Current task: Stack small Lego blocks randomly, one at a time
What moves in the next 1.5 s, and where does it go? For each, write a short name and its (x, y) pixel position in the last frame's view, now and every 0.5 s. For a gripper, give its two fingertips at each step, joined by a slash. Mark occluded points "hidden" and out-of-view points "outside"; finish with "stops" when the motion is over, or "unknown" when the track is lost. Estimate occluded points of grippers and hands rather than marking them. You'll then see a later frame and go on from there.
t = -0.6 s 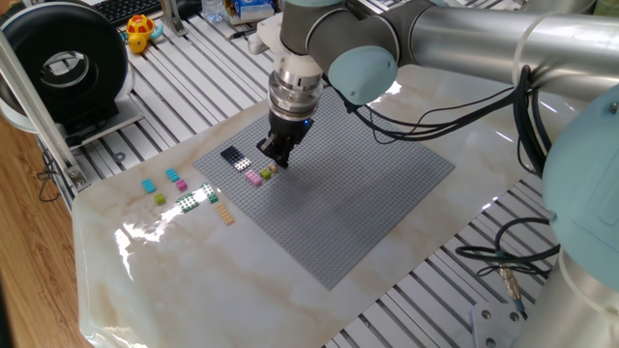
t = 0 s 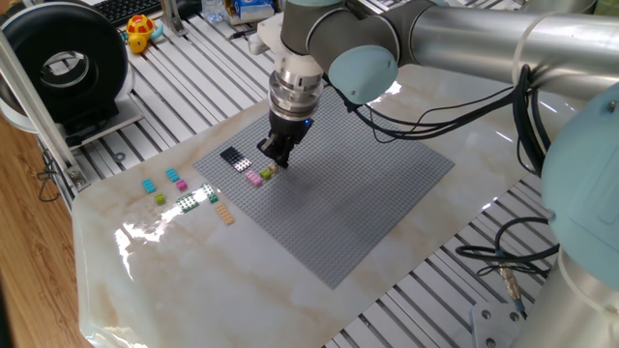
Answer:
gripper: (279, 161)/(282, 160) (274, 163)/(287, 154) (282, 153)/(282, 153) (287, 142)/(288, 142)

